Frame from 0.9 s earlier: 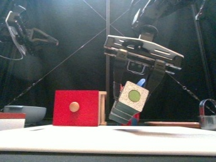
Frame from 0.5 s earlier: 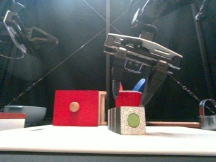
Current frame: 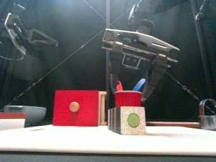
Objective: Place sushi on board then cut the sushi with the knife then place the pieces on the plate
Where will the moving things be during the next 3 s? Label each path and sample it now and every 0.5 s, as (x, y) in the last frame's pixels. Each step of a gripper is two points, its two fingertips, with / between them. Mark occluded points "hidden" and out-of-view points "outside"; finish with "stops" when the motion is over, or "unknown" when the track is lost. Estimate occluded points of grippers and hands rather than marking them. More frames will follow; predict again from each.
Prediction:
left gripper: (58, 46)/(57, 44) (59, 43)/(58, 41) (61, 40)/(60, 38) (62, 38)/(61, 36) (61, 39)/(60, 38) (61, 41)/(60, 39) (61, 43)/(60, 41)
right gripper: (113, 94)/(143, 101) (124, 82)/(142, 83) (135, 71)/(141, 65) (142, 65)/(139, 55) (133, 82)/(132, 76) (126, 90)/(126, 88) (121, 88)/(121, 86)

